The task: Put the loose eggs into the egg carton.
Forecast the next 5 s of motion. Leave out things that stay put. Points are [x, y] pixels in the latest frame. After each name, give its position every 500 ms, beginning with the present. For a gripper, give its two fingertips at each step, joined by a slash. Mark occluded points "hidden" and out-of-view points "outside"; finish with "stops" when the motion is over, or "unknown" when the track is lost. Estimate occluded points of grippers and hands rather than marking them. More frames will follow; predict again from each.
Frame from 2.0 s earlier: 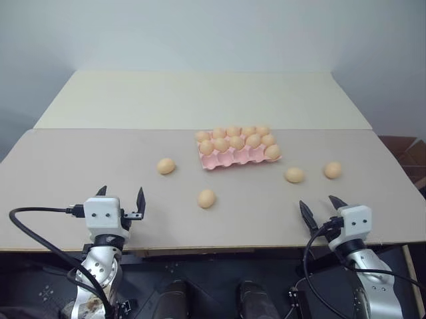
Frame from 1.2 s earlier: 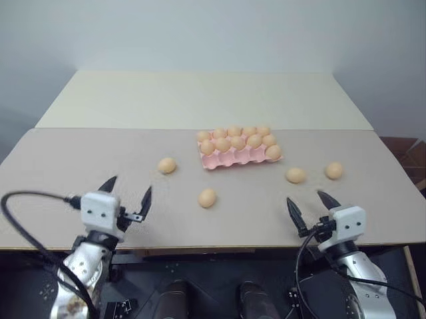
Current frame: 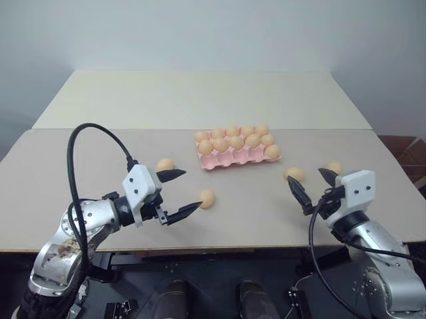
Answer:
brown egg: [295, 175] [295, 175] [295, 175] [294, 175] [272, 146] [258, 148] [255, 152] stops
left gripper: [186, 172]/[203, 201] [187, 172]/[204, 201] [190, 171]/[207, 201] [186, 171]/[203, 201] [170, 169]/[190, 195] [172, 167]/[192, 193] [172, 167]/[192, 193] [172, 167]/[193, 193] [206, 169]/[221, 201] [239, 167]/[250, 201] [240, 169]/[251, 203]
right gripper: [288, 175]/[318, 169] [284, 177]/[311, 167] [280, 174]/[304, 165] [285, 173]/[300, 167] [261, 148]/[280, 141] [251, 148]/[265, 140] [242, 149]/[266, 142] [256, 158]/[283, 152] [281, 159]/[315, 158] [319, 150]/[359, 152] [317, 158]/[353, 159]

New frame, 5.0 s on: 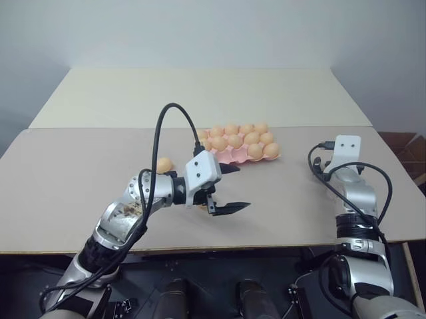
left gripper: [240, 169]/[251, 203] [220, 171]/[231, 202] [215, 170]/[227, 201] [213, 170]/[225, 200] stops
right gripper: [317, 158]/[353, 159] [321, 159]/[346, 161] [322, 158]/[344, 164] [321, 156]/[344, 163] [316, 151]/[344, 158] [312, 147]/[345, 153] [317, 146]/[347, 153] [322, 144]/[347, 153] [314, 129]/[341, 142] [310, 150]/[326, 152] [314, 155]/[327, 157]

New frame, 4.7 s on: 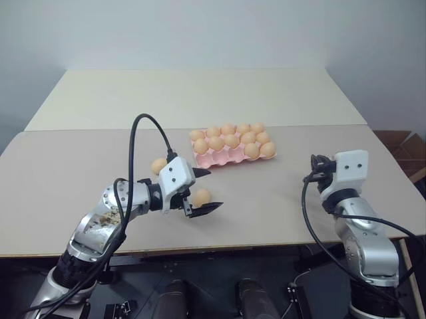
brown egg: hidden hidden hidden hidden hidden [281, 142] [252, 148] [236, 154] [238, 155] [240, 154] [241, 154]
left gripper: [211, 172]/[224, 203] [212, 172]/[225, 202] [213, 172]/[226, 202] [211, 171]/[224, 201] [197, 169]/[212, 198] [183, 167]/[199, 195] [175, 166]/[193, 192] [172, 167]/[190, 191] [176, 177]/[195, 201] [181, 190]/[200, 213] [188, 188]/[207, 208]
right gripper: [313, 155]/[320, 156] [315, 156]/[332, 158] [317, 156]/[344, 160] [315, 155]/[345, 159] [293, 148]/[317, 148] [270, 141]/[290, 136] [244, 148]/[260, 142] [227, 152]/[243, 146] [229, 172]/[250, 158] [237, 197]/[255, 174] [241, 207]/[257, 180]

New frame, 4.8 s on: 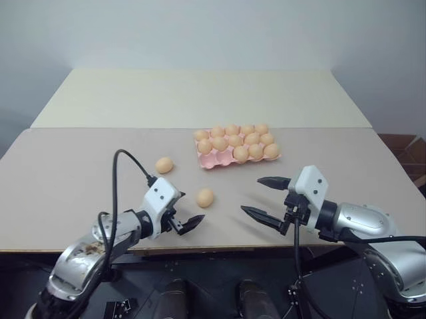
brown egg: [205, 198] [205, 186] [205, 174] [207, 159] [214, 157] [222, 156] stops
brown egg: [165, 165] [165, 165] [165, 165] [165, 165] hidden hidden hidden [165, 165] [165, 165] [184, 159] [205, 154]
left gripper: [186, 193]/[205, 215] [191, 180]/[209, 198] [195, 166]/[213, 180] [200, 150]/[217, 162] [205, 143]/[223, 157] [210, 137]/[229, 151] [175, 140]/[198, 154] [154, 157]/[178, 165] [156, 160]/[174, 167] [176, 153]/[191, 162] [198, 146]/[210, 157]
right gripper: [241, 207]/[257, 180] [241, 207]/[257, 180] [241, 207]/[257, 179] [241, 203]/[258, 176] [240, 199]/[259, 172] [239, 194]/[259, 169] [236, 189]/[257, 165] [221, 188]/[242, 163] [222, 187]/[243, 162] [227, 189]/[248, 164] [232, 190]/[252, 166]

